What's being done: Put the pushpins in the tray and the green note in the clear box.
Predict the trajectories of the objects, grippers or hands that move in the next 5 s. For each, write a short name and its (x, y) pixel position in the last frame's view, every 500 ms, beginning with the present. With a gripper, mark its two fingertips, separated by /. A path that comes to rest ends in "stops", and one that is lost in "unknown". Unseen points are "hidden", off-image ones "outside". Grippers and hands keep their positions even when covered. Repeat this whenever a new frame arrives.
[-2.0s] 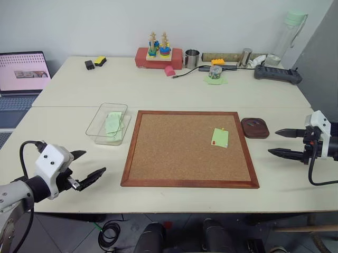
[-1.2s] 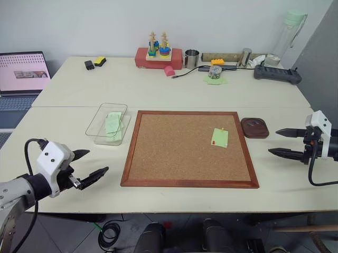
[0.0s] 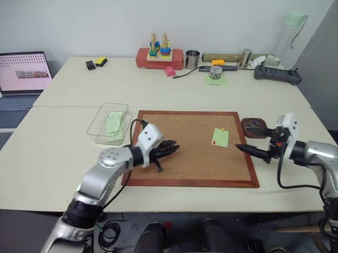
yellow pushpin: (223, 129) (223, 129) (223, 129) (221, 128) (225, 123) (246, 115) (250, 128) stops
white pushpin: (226, 145) (226, 145) (226, 145) (226, 145) (226, 145) (226, 145) (226, 145) (226, 145) (226, 144) (225, 141) (225, 139)
left gripper: (177, 142)/(180, 146) (186, 145)/(187, 147) stops
right gripper: (245, 129)/(235, 145) (231, 118)/(218, 130) (227, 124)/(218, 131) (222, 127)/(219, 129) (225, 122)/(223, 124) (247, 113)/(245, 115) (252, 128)/(251, 130) (248, 128)/(241, 139) (234, 137)/(229, 145) (229, 137)/(225, 142) (224, 138)/(223, 139)

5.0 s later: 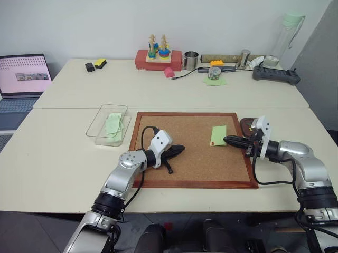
green note: (219, 135) (219, 137) (219, 138) (219, 138) (219, 138) (218, 138) (218, 138) (215, 118) (204, 117) (198, 123) (197, 124)
white pushpin: (225, 139) (240, 131) (252, 125) (252, 125) (252, 125) (252, 125) (252, 125) hidden (252, 125) stops
red pushpin: (212, 143) (212, 143) (212, 143) (212, 143) (212, 143) (212, 143) (212, 142) (209, 124) (199, 130) (194, 138) (194, 139)
left gripper: (184, 146)/(185, 148) (184, 146)/(185, 148) (184, 146)/(185, 148) (183, 146)/(185, 148) (184, 146)/(185, 148) (183, 146)/(185, 148) (184, 146)/(185, 148) (183, 131)/(187, 133) (192, 121)/(195, 119) (202, 122)/(203, 121) (200, 124)/(201, 124)
right gripper: (224, 138)/(223, 139) (240, 130)/(239, 132) (253, 123)/(250, 126) (247, 120)/(238, 131) (214, 135)/(207, 149) (212, 140)/(209, 145) (212, 141)/(210, 142) (208, 123)/(206, 125) (196, 129)/(196, 131) (192, 137)/(192, 139) (192, 137)/(192, 140)

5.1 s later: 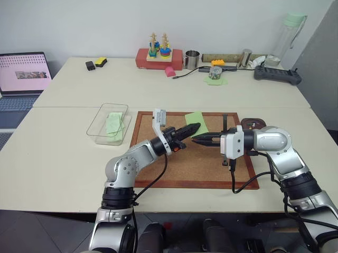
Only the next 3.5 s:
green note: (197, 124) (192, 126) (190, 121) (193, 123) (158, 111) (131, 114) (120, 119) (114, 122)
red pushpin: (194, 139) (194, 134) hidden (252, 127) hidden hidden hidden hidden
left gripper: (200, 124)/(201, 124) (195, 125)/(196, 125) (194, 119)/(195, 120) (197, 121)/(198, 122) (161, 110)/(162, 112) (126, 106)/(133, 109) (104, 103)/(119, 108) (89, 100)/(110, 108)
right gripper: (192, 138)/(192, 140) (193, 132)/(192, 135) (256, 121)/(254, 123) (253, 124)/(251, 127) (246, 103)/(236, 120) (218, 108)/(212, 129) (208, 108)/(203, 130) (203, 109)/(199, 131)

